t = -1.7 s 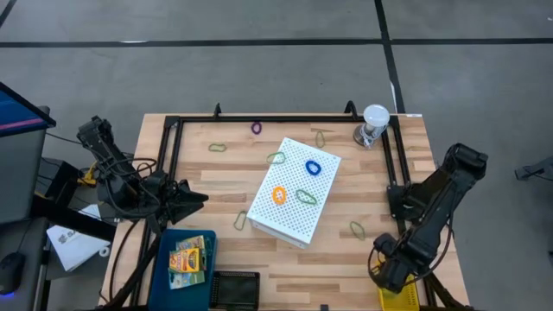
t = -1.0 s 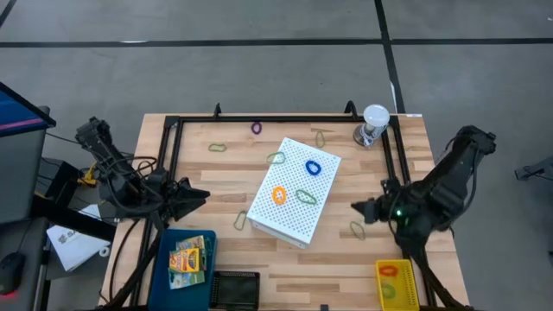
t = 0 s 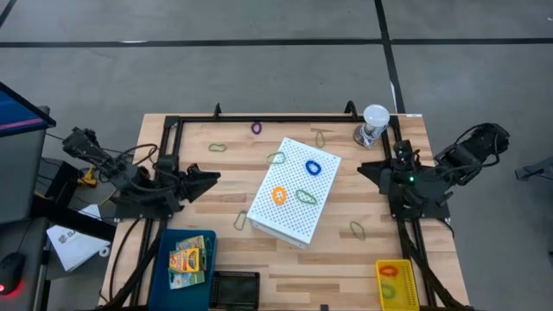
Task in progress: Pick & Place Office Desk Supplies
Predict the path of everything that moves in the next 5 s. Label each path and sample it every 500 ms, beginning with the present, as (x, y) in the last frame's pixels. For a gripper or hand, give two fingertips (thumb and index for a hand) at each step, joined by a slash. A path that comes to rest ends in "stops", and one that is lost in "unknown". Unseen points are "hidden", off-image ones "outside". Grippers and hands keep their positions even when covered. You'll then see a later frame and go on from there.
black-gloved hand: outside outside outside (232, 301)/(224, 287) (244, 292)/(235, 278) (251, 279)/(241, 264) (252, 273)/(242, 256) (257, 274)/(247, 256) (259, 276)/(249, 258) (258, 277)/(246, 261) (257, 278)/(243, 263)
robot's left gripper: (221, 173)/(217, 179) (234, 143)/(234, 147) (241, 101)/(247, 105) (248, 110)/(255, 109) (249, 115)/(257, 109) (247, 104)/(253, 98) (246, 107)/(252, 101) (249, 112)/(255, 105) (250, 113)/(256, 106) (248, 122)/(253, 115) (246, 127)/(251, 119)

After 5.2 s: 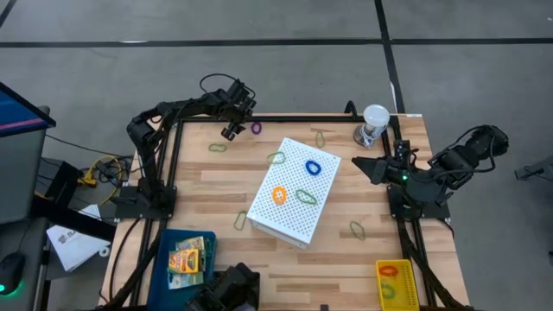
black mesh tray: (235, 290) (236, 294) (236, 293) (235, 288) (234, 284) (234, 283) (235, 281) (236, 277) (237, 270) stops
black-gloved hand: (257, 279)/(243, 263) (256, 280)/(243, 263) (256, 280)/(243, 263) (255, 276)/(242, 261) (255, 273)/(241, 259) (256, 272)/(241, 258) (256, 272)/(243, 259) (255, 279)/(242, 265) (256, 294)/(242, 282) (256, 303)/(246, 293) outside

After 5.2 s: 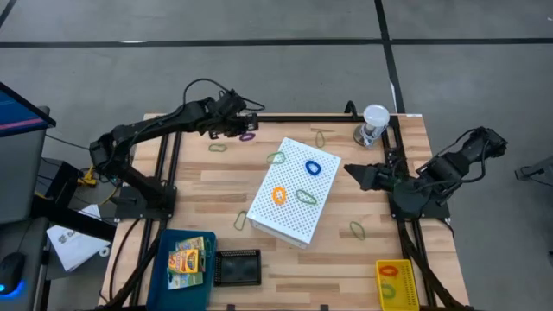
purple hair tie: (247, 136) (261, 163) (275, 183) (293, 177) (296, 172) (297, 177) (297, 178) (297, 179) (306, 198) (335, 236) hidden
robot's left gripper: (247, 129)/(247, 129) (257, 155)/(257, 155) (275, 182)/(275, 182) (287, 165)/(287, 165) (290, 164)/(290, 164) (290, 169)/(290, 169) (290, 171)/(290, 171) (291, 171)/(291, 171) (279, 155)/(279, 158) (244, 196)/(244, 203) (250, 214)/(251, 222)
robot's right gripper: (344, 166)/(349, 166) (350, 165)/(353, 165) (350, 165)/(354, 164) (346, 175)/(349, 166) (320, 186)/(328, 170) (301, 189)/(310, 173) (293, 186)/(300, 170) (295, 181)/(295, 179) (302, 196)/(302, 195) (336, 228)/(337, 227) (378, 288)/(378, 288)

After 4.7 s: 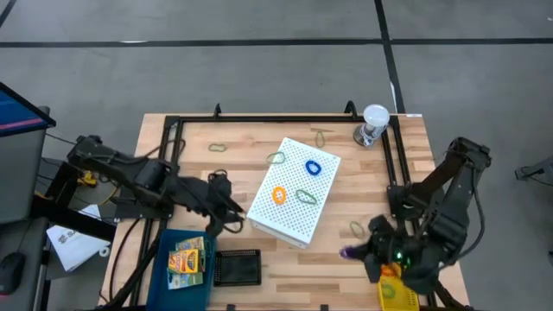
black mesh tray: (238, 268) (238, 268) (238, 268) (238, 268) (238, 268) (238, 268) (238, 269) (238, 274) (238, 279) (238, 283) (238, 284)
robot's left gripper: (244, 210)/(244, 217) (254, 212)/(255, 220) (260, 207)/(261, 215) (259, 209)/(260, 216) (248, 213)/(250, 221) (238, 240)/(238, 240) (243, 245)/(243, 245) (241, 252)/(241, 252) (242, 259)/(242, 259) (240, 265)/(240, 265) (247, 251)/(247, 251)
robot's right gripper: (348, 254)/(348, 254) (396, 299)/(396, 299) (408, 298)/(409, 297) (405, 293)/(410, 288) (398, 289)/(404, 283) (388, 291)/(392, 287) (386, 295)/(390, 292) (387, 297)/(390, 294) (386, 296)/(390, 293) (386, 299)/(389, 296) (381, 296)/(385, 293)

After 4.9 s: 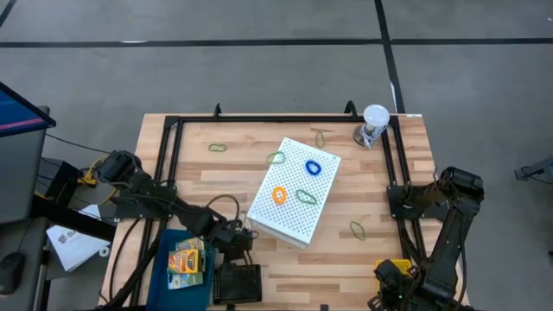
blue hair tie: (313, 168) (313, 168) (313, 168) (313, 168) (312, 168) (312, 168) (311, 168) (311, 168) (311, 167) (324, 184) (350, 223)
robot's left gripper: (244, 257)/(244, 257) (250, 225)/(250, 225) (242, 220)/(242, 220) (245, 214)/(245, 214) stops
robot's right gripper: (383, 297)/(387, 294) (364, 282)/(367, 280) (336, 209)/(340, 207) (321, 161)/(324, 158) (309, 166)/(312, 164) (311, 170)/(314, 167) (309, 169)/(311, 167) (311, 168)/(317, 164) (315, 168)/(316, 166) (326, 176)/(326, 175) (356, 226)/(356, 226)

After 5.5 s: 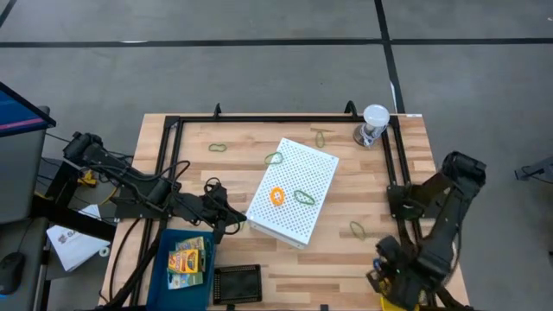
blue hair tie: (379, 265) hidden hidden hidden (388, 289) stops
robot's right gripper: (387, 271)/(387, 271) (395, 290)/(395, 290) (396, 290)/(396, 290) (394, 290)/(403, 284) (374, 270)/(382, 266) (328, 215)/(334, 210) (287, 158)/(292, 154) (274, 161)/(279, 157) (270, 198)/(277, 192) (275, 193)/(282, 188) (278, 193)/(284, 188)

